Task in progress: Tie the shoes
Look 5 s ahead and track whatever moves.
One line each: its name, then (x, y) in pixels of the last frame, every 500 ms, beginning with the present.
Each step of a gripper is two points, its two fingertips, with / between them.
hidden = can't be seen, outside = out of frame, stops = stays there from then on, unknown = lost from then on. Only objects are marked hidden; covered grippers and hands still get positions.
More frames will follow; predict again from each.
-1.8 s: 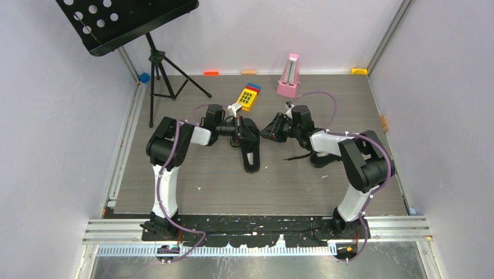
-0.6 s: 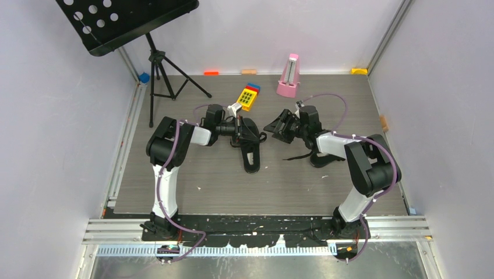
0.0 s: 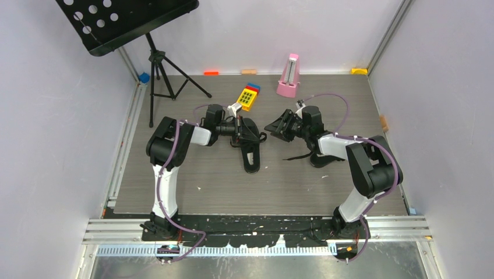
robot's right gripper: (266, 128)/(271, 133) (261, 131)/(265, 134) (262, 131)/(264, 132) (262, 127)/(262, 127) (256, 122)/(256, 122) (255, 123)/(255, 123) (254, 122)/(254, 122) (250, 120)/(250, 120) (249, 122)/(250, 122) (251, 119)/(256, 122) (257, 117)/(264, 121)

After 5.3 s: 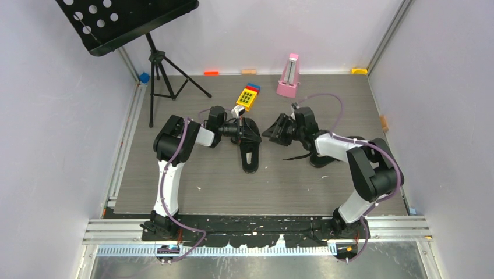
robot's left gripper: (262, 140)/(262, 140) (262, 140)/(262, 140) (262, 140)/(262, 140) (262, 140)/(262, 140) (262, 140)/(262, 140) (262, 140)/(262, 140) (262, 140)/(262, 140) (262, 140)/(262, 140) (262, 140)/(262, 139) (256, 140)/(256, 139) (250, 139)/(252, 137)

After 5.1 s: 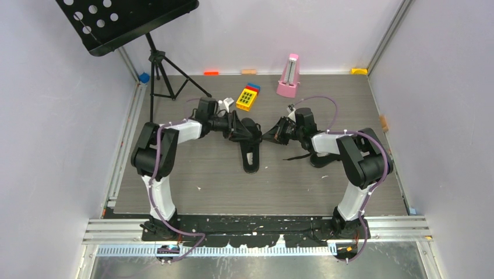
robot's left gripper: (249, 137)/(252, 135) (250, 125)/(261, 124) (251, 131)/(261, 130) (256, 129)/(259, 129) (251, 132)/(251, 132) (246, 140)/(247, 140) (243, 142)/(243, 142) (242, 137)/(243, 136) (244, 135)/(244, 135) (240, 145)/(240, 145) (237, 150)/(237, 150)
robot's right gripper: (262, 137)/(262, 137) (261, 138)/(261, 138) (261, 138)/(261, 138) (261, 138)/(261, 138) (260, 137)/(260, 137) (265, 141)/(265, 141) (264, 145)/(264, 145) (266, 148)/(266, 148) (264, 142)/(264, 142) (264, 146)/(264, 146) (267, 155)/(267, 155)

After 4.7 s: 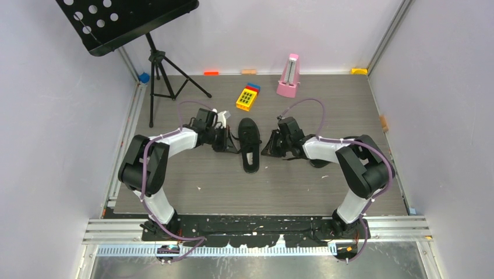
robot's left gripper: (237, 151)/(237, 151) (238, 146)/(239, 146) (239, 142)/(239, 142) (237, 140)/(238, 140) (238, 140)/(238, 140) (239, 139)/(239, 139) (239, 139)/(239, 139) (239, 139)/(239, 139) (236, 143)/(237, 143) (235, 145)/(236, 145) (234, 147)/(234, 147)
robot's right gripper: (263, 153)/(263, 153) (266, 152)/(270, 152) (261, 135)/(267, 133) (256, 144)/(261, 141) (258, 142)/(262, 140) (254, 144)/(259, 141) (255, 140)/(255, 140) (260, 142)/(260, 142) (264, 143)/(264, 143) (271, 146)/(271, 146) (270, 149)/(270, 149)

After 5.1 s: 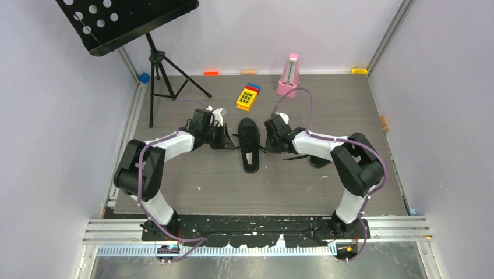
robot's right gripper: (268, 150)/(268, 150) (268, 152)/(268, 152) (262, 156)/(264, 156) (261, 142)/(265, 141) (256, 145)/(261, 143) (254, 147)/(259, 146) (257, 148)/(257, 148) (260, 146)/(260, 146) (260, 145)/(261, 145) (261, 145)/(262, 144) (264, 143)/(264, 143)

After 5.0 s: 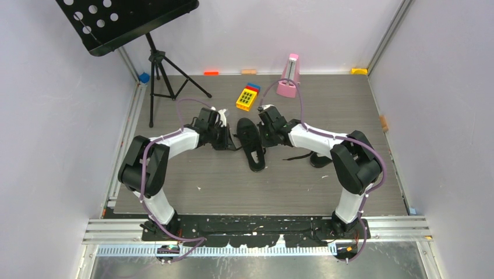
black lace-up shoe: (251, 144) (251, 144) (251, 144) (252, 144) (252, 144) (252, 144) (252, 144) (249, 140) (243, 134) (237, 128) (237, 128)
robot's left gripper: (234, 149)/(235, 149) (235, 150)/(235, 150) (234, 150)/(234, 150) (232, 149)/(233, 149) (232, 149)/(233, 149) (220, 141)/(237, 144) (238, 156)/(258, 156) (244, 149)/(245, 149) (216, 133)/(237, 131) (174, 146)/(196, 144) (182, 145)/(204, 143)
robot's right gripper: (264, 143)/(264, 143) (267, 144)/(267, 144) (271, 147)/(271, 147) (274, 145)/(274, 145) (272, 145)/(277, 145) (267, 134)/(286, 134) (299, 135)/(319, 140) (311, 142)/(331, 148) (310, 138)/(331, 144) (321, 135)/(344, 141) (327, 139)/(345, 150)

